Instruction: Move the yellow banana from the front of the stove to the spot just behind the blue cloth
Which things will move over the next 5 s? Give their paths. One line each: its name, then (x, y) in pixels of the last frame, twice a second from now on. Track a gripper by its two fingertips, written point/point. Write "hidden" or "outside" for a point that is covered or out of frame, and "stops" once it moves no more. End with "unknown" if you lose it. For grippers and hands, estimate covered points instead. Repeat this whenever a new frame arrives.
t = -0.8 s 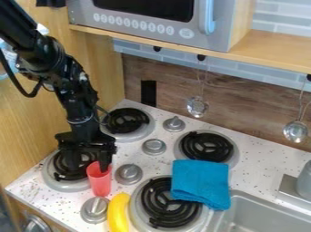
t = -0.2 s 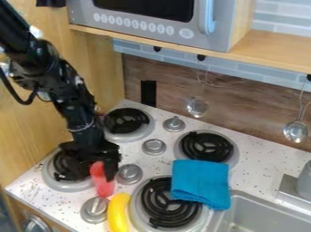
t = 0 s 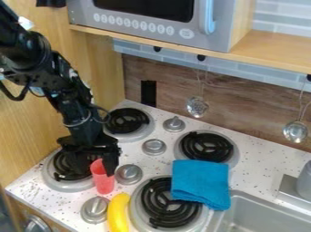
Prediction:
yellow banana: (118, 216) (118, 216) (118, 216) (118, 216) (116, 217) (125, 205) (139, 184) (146, 168) (153, 152) (162, 150) (165, 155)
black robot gripper: (81, 174)/(110, 176) (75, 193)/(106, 195) (76, 210)/(108, 213) (87, 222)/(119, 225) (100, 225)/(125, 228) (113, 213)/(136, 214) (127, 191)/(150, 188) (135, 175)/(156, 172) (143, 159)/(162, 156) (151, 156)/(171, 153) (149, 160)/(174, 158)

